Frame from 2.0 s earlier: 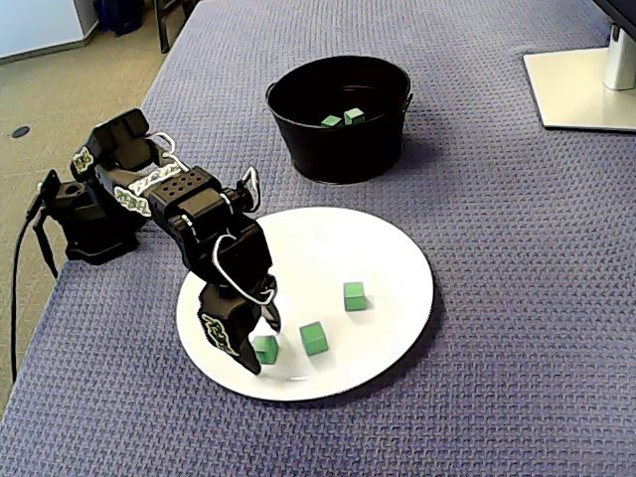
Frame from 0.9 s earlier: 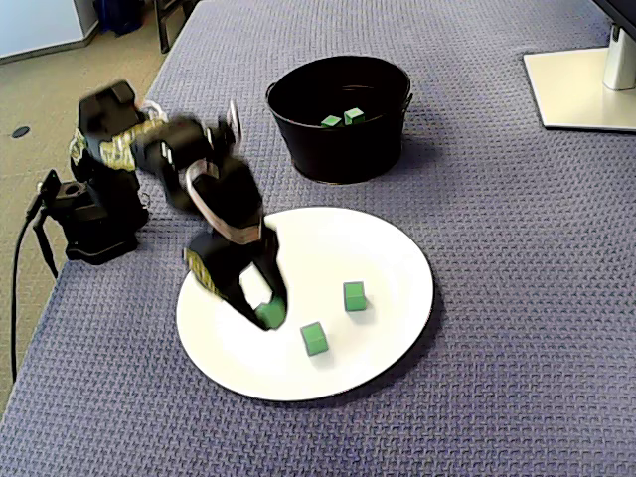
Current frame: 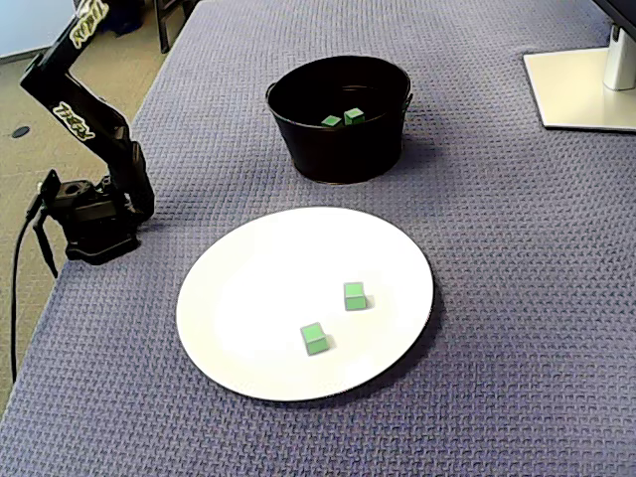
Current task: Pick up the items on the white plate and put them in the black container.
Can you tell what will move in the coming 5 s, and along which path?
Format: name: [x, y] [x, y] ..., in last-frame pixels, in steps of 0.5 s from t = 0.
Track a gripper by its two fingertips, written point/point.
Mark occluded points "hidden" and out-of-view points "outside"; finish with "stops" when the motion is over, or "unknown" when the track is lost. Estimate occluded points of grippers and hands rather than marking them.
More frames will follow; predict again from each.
green cube: hidden [329, 63] [347, 127] stops
green cube: [314, 339] [314, 339] [314, 339] [314, 339] [314, 339] [314, 339] [314, 339] [314, 339] [311, 340] [295, 346] [267, 296]
gripper: outside [343, 65]/[342, 63] [360, 73]/[359, 44] [281, 133]/[322, 84] [248, 260]/[294, 248] [293, 286]/[338, 279] [293, 318]/[338, 305] [282, 349]/[327, 336] [282, 361]/[316, 352] [285, 359]/[289, 358] [226, 232]/[230, 230]

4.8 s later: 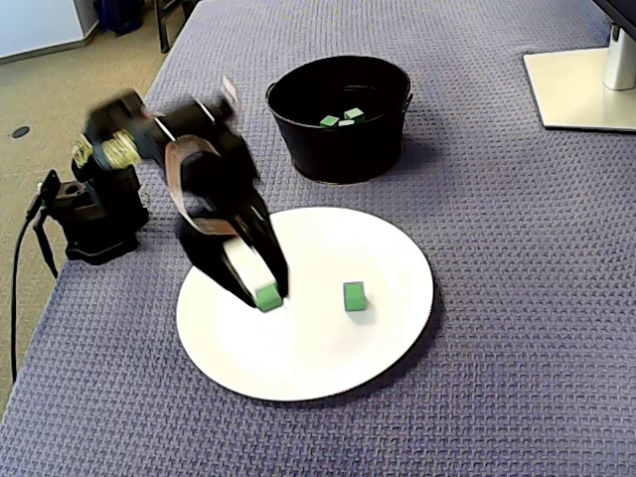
green cube: [267, 296] hidden [304, 20] [312, 70] [321, 126] hidden hidden hidden hidden hidden hidden
gripper: [258, 313]/[262, 312] outside outside [332, 88]/[332, 85] [334, 113]/[338, 88] [330, 33]/[337, 13] [328, 244]/[342, 223] [341, 297]/[357, 272] [341, 313]/[364, 277] [346, 324]/[365, 294] [363, 328]/[375, 308]

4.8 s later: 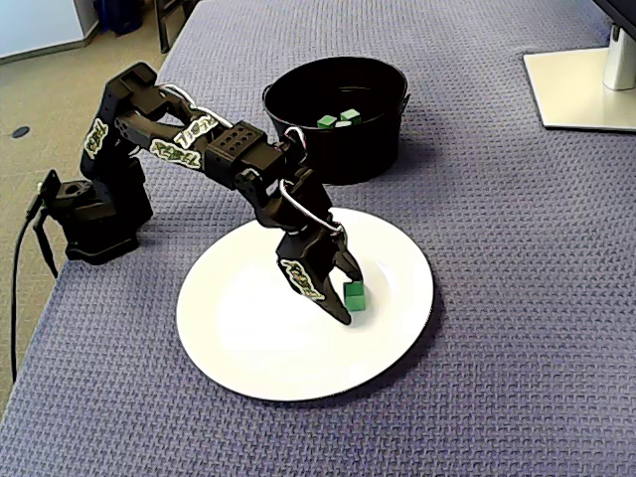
green cube: [355, 296] [347, 303] [338, 306] [333, 306] [333, 306] [333, 306] [333, 306] [331, 311] [329, 319] hidden hidden
gripper: [355, 327]/[370, 302] [368, 327]/[371, 321] [363, 329]/[364, 328] [353, 278]/[353, 278] [318, 292]/[338, 266] [321, 318]/[341, 290] [331, 330]/[349, 306] [338, 341]/[343, 333] [336, 338]/[338, 335] [308, 142]/[312, 138] outside

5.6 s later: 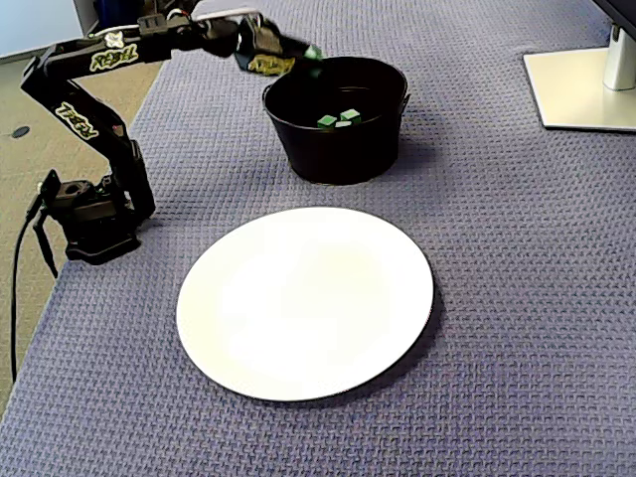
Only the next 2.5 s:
gripper: [330, 58]/[329, 56] [317, 110]/[316, 84] [213, 21]/[214, 19] [192, 187]/[192, 187] [194, 212]/[194, 212] [192, 218]/[194, 213]

